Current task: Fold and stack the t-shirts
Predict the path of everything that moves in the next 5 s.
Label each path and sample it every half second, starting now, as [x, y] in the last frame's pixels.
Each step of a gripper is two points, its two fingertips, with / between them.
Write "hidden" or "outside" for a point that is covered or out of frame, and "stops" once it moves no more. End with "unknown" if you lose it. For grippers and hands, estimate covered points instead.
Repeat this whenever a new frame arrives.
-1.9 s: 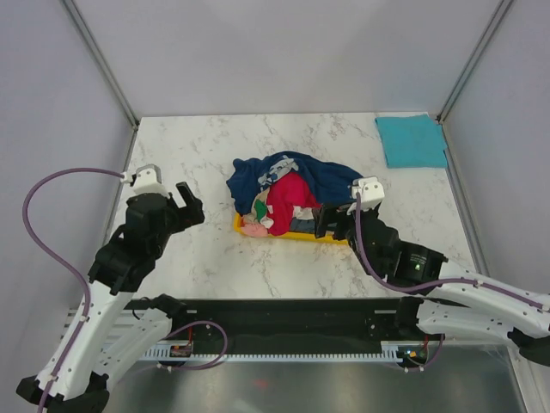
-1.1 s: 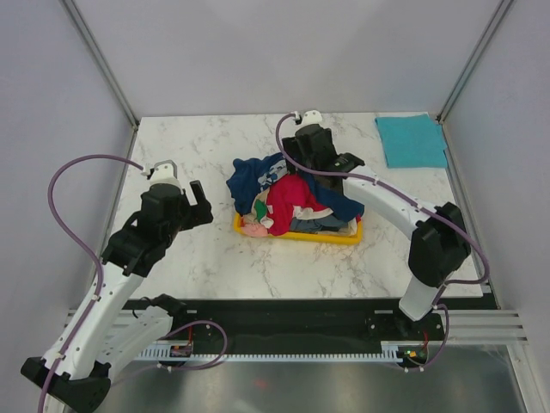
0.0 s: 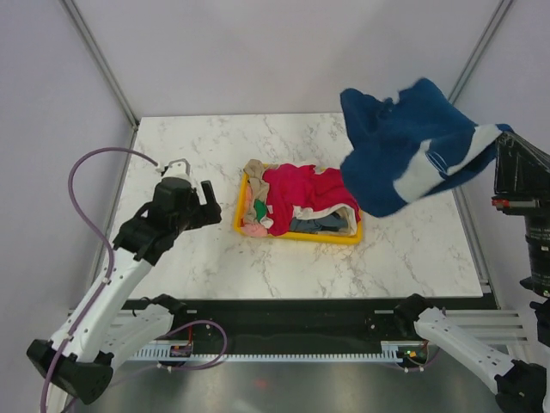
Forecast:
navy Mickey Mouse t-shirt: [414, 146] [428, 249] [407, 211] [438, 265] [395, 245] [350, 227] [293, 178] [273, 196] [267, 201] [265, 201] [272, 213]
yellow bin of clothes: [298, 205] [298, 205] [305, 169] [320, 131] [336, 130] stops
robot's left gripper: [190, 214]/[219, 208] [222, 218]/[244, 213] [252, 190]/[254, 189] [269, 147]/[277, 144] [281, 132]/[299, 125] [212, 144]/[230, 128] [189, 166]/[210, 151] [198, 205]/[218, 190] [185, 201]/[207, 188] [172, 215]/[197, 204] [173, 217]/[197, 206]
robot's right gripper: [493, 122]/[493, 122] [445, 152]/[445, 152] [473, 176]/[473, 176] [470, 190]/[470, 190] [436, 193]/[436, 193] [356, 171]/[356, 171] [362, 139]/[391, 140] [352, 216]/[381, 223] [246, 185]/[270, 181] [223, 176]/[238, 171] [257, 203]/[257, 203]

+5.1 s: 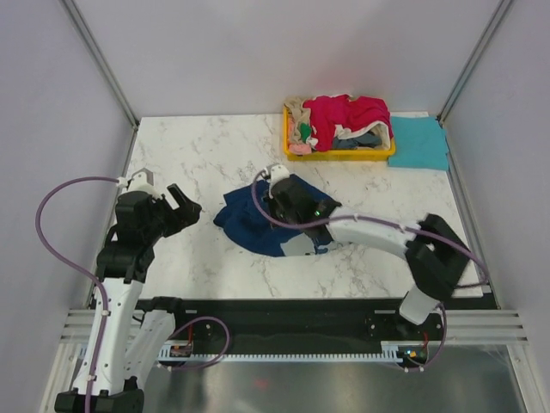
navy Mickey Mouse t-shirt: [275, 217] [285, 230] [287, 232] [287, 230] [290, 225] [272, 229] [256, 233] [250, 226] [270, 203] [309, 206] [275, 248]
robot's left gripper: [174, 217]/[199, 206] [202, 223]/[224, 216] [240, 260]/[258, 259] [261, 272]/[272, 273] [257, 244]/[257, 244] [177, 232]/[177, 232] [152, 238]/[152, 238] [155, 237]/[155, 237] [141, 163]/[141, 163] [165, 150]/[165, 150] [197, 229]/[197, 229]
robot's right gripper: [267, 214]/[267, 214] [292, 288]/[303, 282] [300, 275]/[326, 266] [309, 264]/[337, 257] [320, 251]/[349, 248] [321, 234]/[350, 234] [309, 229]/[331, 231] [294, 227]/[294, 227] [370, 104]/[370, 104] [363, 186]/[390, 187] [345, 214]/[366, 216]

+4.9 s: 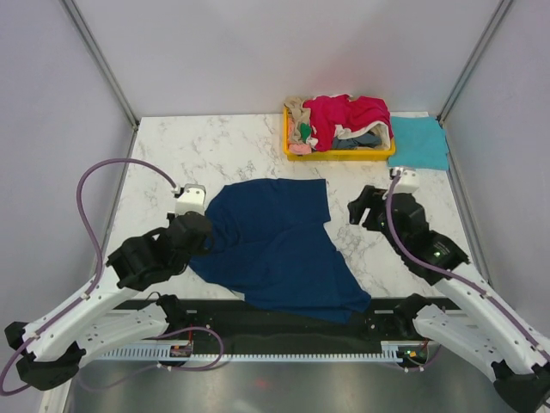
navy Mickey Mouse t-shirt: [275, 248] [275, 248] [275, 248] [275, 248] [275, 248] [275, 248] [275, 248] [275, 248] [275, 248] [277, 246] [295, 217]
robot's left gripper: [197, 229]/[197, 229] [201, 229]/[201, 229] [200, 230]/[200, 230] [202, 230]/[202, 230] [203, 230]/[203, 230] [203, 230]/[203, 230] [203, 230]/[203, 230] [203, 230]/[203, 230] [204, 230]/[204, 230] [202, 229]/[202, 229] [171, 174]/[171, 174]
robot's right gripper: [349, 204]/[372, 207] [331, 251]/[340, 253] [323, 243]/[331, 244] [323, 242]/[332, 243] [321, 239]/[329, 240] [325, 239]/[332, 239] [326, 244]/[332, 244] [326, 244]/[329, 244] [326, 245]/[326, 245] [330, 221]/[330, 221] [368, 163]/[368, 163]

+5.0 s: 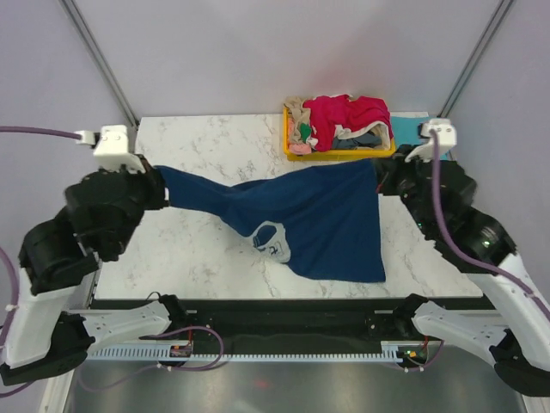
navy Mickey Mouse t-shirt: [297, 215] [268, 189] [295, 207] [287, 232] [280, 240] [280, 240] [279, 212] [278, 203] [278, 202] [279, 200] [281, 197]
robot's left gripper: [166, 170]/[166, 170] [102, 116]/[102, 116] [109, 78]/[109, 78] [210, 95]/[224, 97] [197, 156]/[223, 153] [207, 216]/[227, 210] [220, 173]/[238, 165] [206, 176]/[229, 168] [194, 252]/[212, 240] [211, 248]/[211, 248] [208, 181]/[216, 177]
robot's right gripper: [374, 158]/[374, 158] [506, 158]/[506, 158] [544, 164]/[544, 164] [382, 148]/[405, 151] [372, 158]/[402, 164] [341, 191]/[365, 197] [335, 167]/[358, 174] [342, 167]/[366, 173] [326, 203]/[352, 205] [320, 234]/[345, 235] [320, 233]/[346, 234]

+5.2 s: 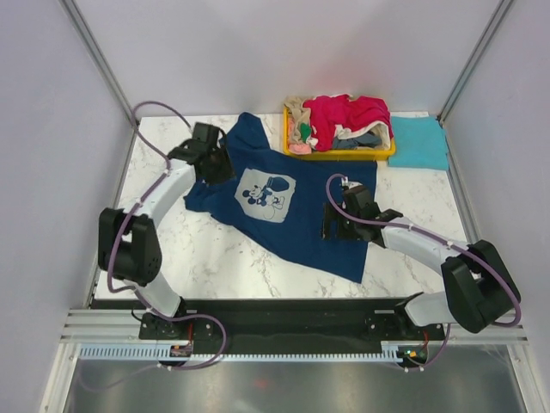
robot's left gripper: [222, 182]/[234, 177] [200, 229]/[218, 219] [205, 217]/[217, 208] [208, 201]/[210, 199] [198, 224]/[212, 213] [198, 219]/[207, 210] [205, 210]/[206, 209] [205, 204]/[205, 204] [201, 219]/[201, 219] [197, 244]/[215, 227] [177, 255]/[192, 235]
robot's right gripper: [321, 234]/[346, 234] [320, 236]/[346, 236] [321, 238]/[346, 237] [320, 236]/[346, 235] [322, 237]/[347, 238] [326, 241]/[351, 241] [326, 245]/[351, 245] [326, 243]/[351, 243] [329, 238]/[354, 241] [332, 252]/[357, 258] [332, 257]/[357, 262]

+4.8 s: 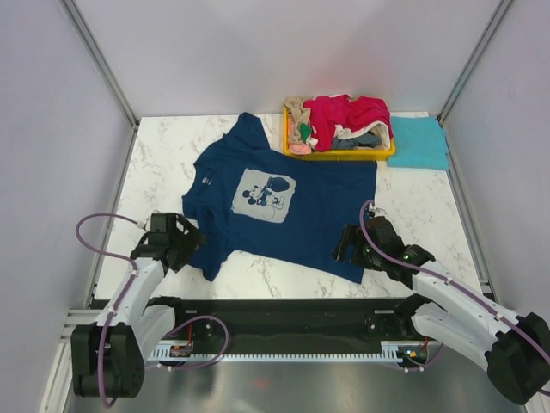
robot's left gripper: [187, 259]/[204, 239] [178, 251]/[189, 234] [194, 233]/[194, 233] [189, 223]/[189, 223] [179, 235]/[179, 235] [181, 243]/[181, 243] [168, 231]/[168, 231] [182, 228]/[182, 228] [186, 202]/[186, 202] [201, 173]/[201, 173] [209, 160]/[209, 160]
robot's right gripper: [332, 254]/[357, 260] [330, 257]/[355, 262] [326, 252]/[351, 256] [337, 246]/[363, 253] [341, 268]/[365, 277] [345, 278]/[355, 281] [360, 263]/[360, 263] [369, 252]/[369, 252] [370, 226]/[370, 226] [368, 221]/[368, 221] [371, 215]/[371, 215]

